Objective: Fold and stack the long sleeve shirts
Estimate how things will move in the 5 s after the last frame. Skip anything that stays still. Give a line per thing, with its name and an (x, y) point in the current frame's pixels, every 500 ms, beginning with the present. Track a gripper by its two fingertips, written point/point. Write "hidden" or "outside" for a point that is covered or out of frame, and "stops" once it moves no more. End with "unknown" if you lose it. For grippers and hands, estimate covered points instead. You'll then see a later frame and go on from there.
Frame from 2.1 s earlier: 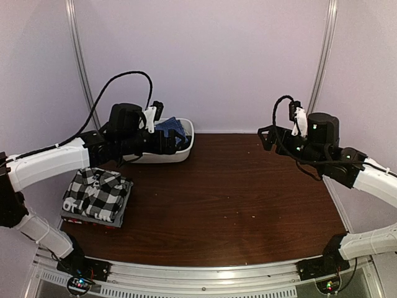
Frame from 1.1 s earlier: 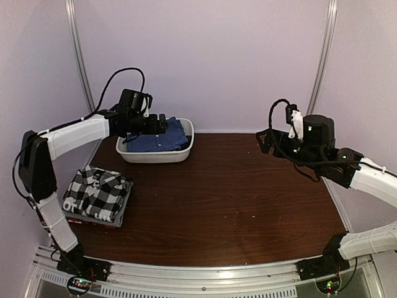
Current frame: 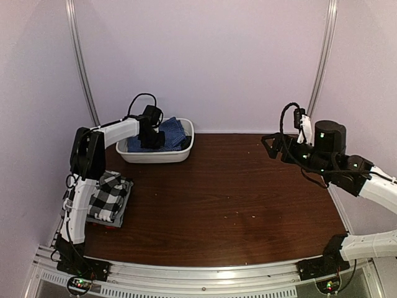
blue checked shirt: (158, 137) (157, 130) (172, 125) (210, 131) (213, 163) (203, 188) (203, 188) (203, 188) (203, 187) (217, 180) (261, 172)
robot's left gripper: (158, 146)/(159, 146) (155, 124)/(156, 124) (170, 78)/(170, 78) (203, 70)/(204, 70) (194, 144)/(197, 143) (183, 147)/(197, 145) (205, 192)/(219, 198) (211, 208)/(225, 214) (215, 209)/(217, 210) (218, 183)/(218, 183) (237, 114)/(237, 114)
robot's right gripper: (262, 139)/(283, 144) (259, 140)/(279, 145) (257, 139)/(277, 143) (263, 128)/(284, 133) (254, 145)/(276, 148) (254, 190)/(272, 191) (244, 203)/(258, 206) (241, 206)/(253, 209) (243, 205)/(248, 207) (257, 183)/(257, 183) (310, 122)/(310, 123)

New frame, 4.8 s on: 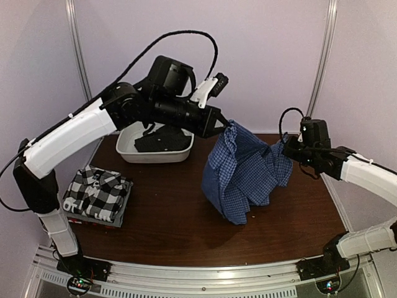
blue checked shirt: (243, 171) (289, 174) (259, 211) (253, 214) (252, 214) (252, 213) (257, 211) stops
robot's left gripper: (230, 129)/(230, 129) (241, 145)/(241, 145) (183, 224)/(183, 224) (176, 220)/(189, 226) (193, 206)/(204, 211) (199, 215)/(205, 219) (210, 227)/(215, 230) (221, 227)/(226, 229) (227, 204)/(232, 206) (219, 200)/(224, 202) (215, 199)/(220, 201)
robot's right gripper: (287, 146)/(287, 146) (318, 102)/(318, 103) (266, 135)/(266, 136) (249, 131)/(266, 132) (266, 160)/(282, 163) (271, 178)/(282, 182) (264, 164)/(276, 168) (268, 152)/(284, 157) (292, 165)/(309, 177) (294, 186)/(309, 203) (297, 184)/(308, 203)

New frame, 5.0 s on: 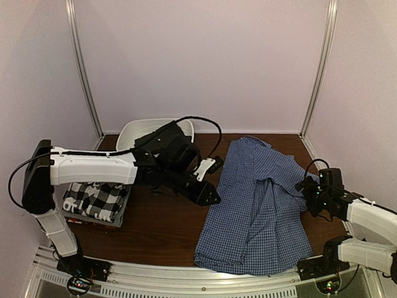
blue checked shirt: (259, 210) (259, 210) (258, 210) (258, 209) (257, 209) (255, 207) (253, 206) (252, 206) (252, 206) (248, 206) (243, 206)
robot's left gripper: (215, 199)/(220, 201) (214, 199)/(218, 202) (212, 197)/(217, 199) (207, 192)/(211, 194) (197, 187)/(201, 189) (179, 186)/(184, 188) (181, 192)/(188, 194) (189, 213)/(197, 214) (192, 226)/(199, 227) (198, 225)/(198, 225) (174, 210)/(174, 210)
robot's right gripper: (297, 184)/(308, 203) (300, 180)/(309, 198) (306, 186)/(308, 191) (311, 153)/(311, 153) (259, 125)/(260, 125) (193, 107)/(194, 107) (196, 99)/(196, 99) (200, 95)/(200, 95) (199, 94)/(199, 95) (199, 95)/(199, 95) (205, 103)/(206, 103)

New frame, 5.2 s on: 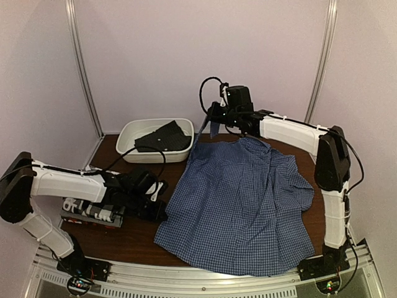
robot's left gripper: (166, 218)/(166, 218) (157, 220)/(161, 221) (160, 208)/(167, 210) (170, 202)/(177, 204) (173, 205)/(179, 206) (180, 220)/(186, 222) (193, 226)/(199, 228) (177, 216)/(184, 218) (156, 226)/(165, 228) (158, 240)/(166, 241) (160, 238)/(160, 238)
robot's right gripper: (210, 111)/(210, 111) (215, 140)/(217, 141) (217, 154)/(231, 155) (263, 162)/(277, 170) (272, 167)/(283, 177) (292, 166)/(302, 177) (300, 161)/(312, 171) (258, 152)/(273, 158) (235, 162)/(248, 164) (232, 164)/(241, 166) (234, 160)/(235, 160)

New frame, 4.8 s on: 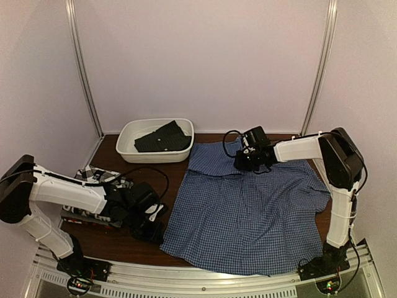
blue checked shirt: (247, 207) (247, 205) (254, 203) (259, 205) (264, 207) stops
robot's left gripper: (162, 242)/(162, 242) (157, 230)/(157, 230) (190, 227)/(190, 227) (218, 239)/(218, 239) (230, 244)/(230, 244) (236, 249)/(236, 249) (235, 251)/(238, 253) (228, 229)/(233, 230) (210, 209)/(216, 209) stops
robot's right gripper: (235, 165)/(237, 165) (234, 141)/(235, 141) (256, 121)/(256, 121) (282, 115)/(282, 115) (282, 118)/(282, 118) (280, 131)/(280, 131) (277, 141)/(277, 141) (267, 164)/(268, 164) (243, 181)/(254, 180) (251, 172)/(263, 173) (254, 178)/(263, 182)

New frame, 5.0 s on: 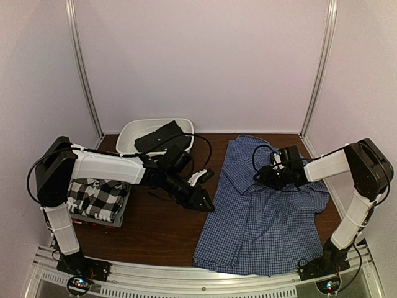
robot's left gripper: (207, 210)/(214, 210) (207, 210)/(214, 210) (206, 212)/(212, 212) (203, 209)/(210, 209) (198, 211)/(205, 210) (196, 214)/(203, 214) (196, 214)/(202, 214) (196, 214)/(203, 213) (211, 189)/(218, 190) (212, 187)/(220, 187) (218, 189)/(218, 189)
robot's right gripper: (254, 177)/(263, 182) (256, 174)/(261, 176) (263, 150)/(263, 150) (236, 174)/(236, 174) (236, 213)/(236, 213) (224, 222)/(224, 222) (224, 233)/(225, 233) (223, 226)/(234, 219) (256, 171)/(264, 172) (259, 180)/(266, 182) (257, 175)/(264, 176)

